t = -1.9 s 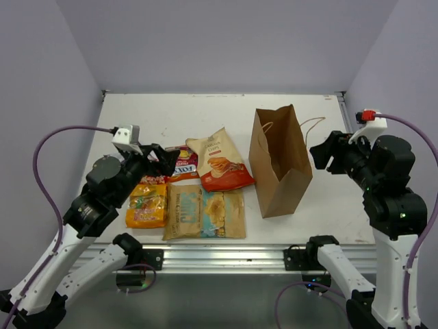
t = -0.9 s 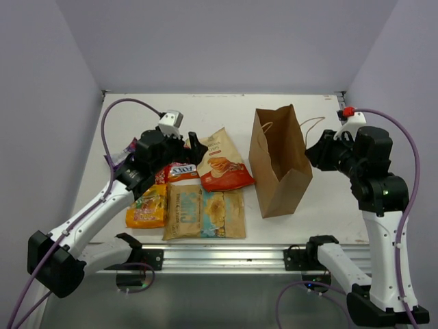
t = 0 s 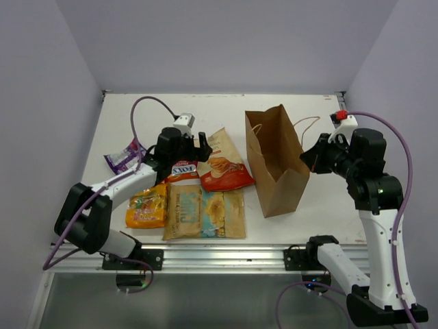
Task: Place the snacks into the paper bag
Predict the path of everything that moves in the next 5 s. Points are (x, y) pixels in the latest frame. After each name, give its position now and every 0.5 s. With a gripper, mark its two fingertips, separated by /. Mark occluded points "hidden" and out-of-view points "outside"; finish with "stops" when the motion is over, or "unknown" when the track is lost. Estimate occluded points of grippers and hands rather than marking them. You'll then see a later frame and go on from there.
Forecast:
cream and red cassava chips bag: (222, 162) (222, 162) (214, 146) (244, 72) (268, 102) (272, 120) (264, 130) (263, 133) (261, 137) (259, 143) (271, 163)
brown paper bag: (276, 162) (276, 162) (274, 162) (271, 166) (272, 168) (273, 168) (273, 170) (274, 170) (275, 170) (275, 170) (277, 173)
robot's left gripper: (192, 147)/(211, 150) (198, 162)/(206, 163) (197, 148)/(197, 148) (213, 72)/(213, 72) (252, 98)/(252, 98) (252, 115)/(252, 115) (239, 130)/(240, 130) (239, 134)/(239, 134) (233, 136)/(233, 136) (236, 136)/(237, 137) (271, 156)/(273, 159)
robot's right gripper: (302, 155)/(302, 155) (301, 156)/(301, 156) (300, 157)/(300, 157) (300, 159)/(300, 159) (300, 160)/(300, 160) (301, 162)/(301, 162) (301, 164)/(301, 164) (303, 165)/(303, 165) stops

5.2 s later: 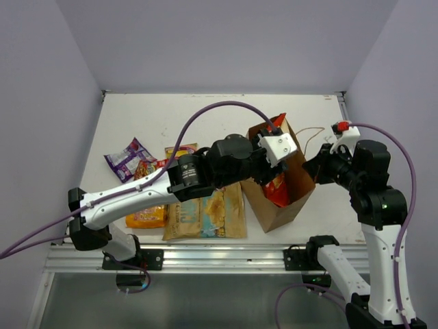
cream and red cassava chips bag: (274, 169) (267, 178) (267, 178) (268, 179) stops
tan and teal chips bag: (205, 211) (205, 211) (205, 211) (205, 211) (205, 211) (205, 211) (206, 210) (201, 203) (208, 171) (263, 122) (304, 130)
robot's left gripper: (275, 149)/(284, 166) (223, 118)/(245, 134) (156, 164)/(182, 163) (156, 192)/(180, 192) (168, 190)/(191, 190) (171, 197)/(193, 198) (165, 201)/(188, 198) (183, 196)/(183, 196) (183, 147)/(184, 147) (226, 90)/(227, 90) (276, 96)/(276, 96)

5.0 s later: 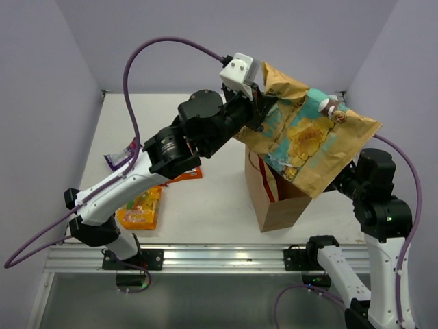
tan and teal chips bag: (305, 130) (281, 149) (262, 139) (277, 158) (274, 162) (275, 169) (275, 173) (278, 176) stops
robot's left gripper: (274, 96)/(275, 96) (248, 115)/(248, 115) (228, 103)/(229, 103) (266, 136)/(266, 137) (283, 153)/(285, 156) (284, 171)/(286, 174) (282, 172)/(286, 176) (283, 142)/(310, 167) (125, 117)/(158, 109) (145, 139)/(169, 137) (160, 152)/(181, 151)

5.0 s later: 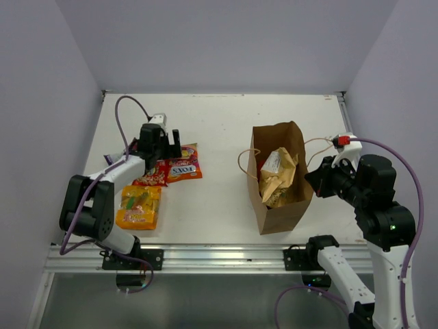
orange Fox's candy bag: (183, 162) (183, 162) (185, 149) (213, 99) (266, 135) (302, 159) (303, 166) (286, 164) (282, 158) (277, 160) (276, 160)
small red snack packet: (151, 173) (151, 175) (163, 171) (199, 155) (204, 153) hidden (205, 153) stops
robot's left gripper: (159, 151)/(181, 150) (163, 162)/(184, 160) (175, 159)/(177, 159) (195, 83)/(195, 83) (258, 131)/(258, 132) (296, 155)/(296, 156) (296, 158)/(296, 158) (276, 158)/(276, 158) (266, 140)/(284, 151) (187, 85)/(215, 92) (186, 144)/(205, 147)

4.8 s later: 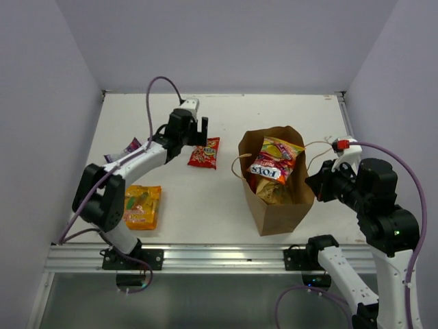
small red snack packet: (205, 153) (205, 153) (199, 148) (227, 82) (279, 145) (277, 176) (278, 179) stops
purple snack packet: (130, 160) (130, 160) (130, 160) hidden (130, 160) (130, 160) (130, 160) (130, 160) (130, 160) (132, 153) (147, 140)
robot's left gripper: (186, 133)/(206, 135) (187, 150)/(206, 153) (198, 148)/(198, 148) (222, 89)/(222, 89) (270, 148)/(270, 148) (270, 180)/(270, 180) (256, 159)/(270, 173) (136, 129)/(160, 124) (129, 165)/(151, 157) (122, 164)/(137, 155) (138, 151)/(140, 150)

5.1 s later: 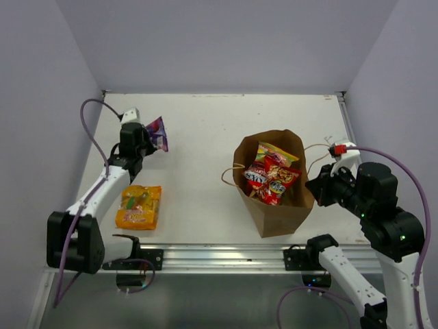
purple snack packet: (151, 136) (194, 102) (257, 139) (275, 164) (269, 166) (264, 166) (262, 170) (261, 173) (261, 173) (263, 172) (266, 172)
yellow-orange snack pouch: (138, 208) (138, 208) (138, 208) (138, 208) (138, 208) (138, 208) (138, 208) (139, 206) (155, 189) (215, 139) (289, 115)
robot's left gripper: (147, 143)/(150, 142) (178, 100)/(180, 101) (258, 151)/(259, 153) (266, 166)/(267, 168) (251, 145)/(270, 163) (169, 129)/(195, 130) (143, 200)/(168, 190) (140, 212)/(162, 203) (149, 204)/(149, 204) (203, 149)/(203, 149) (297, 141)/(297, 141)

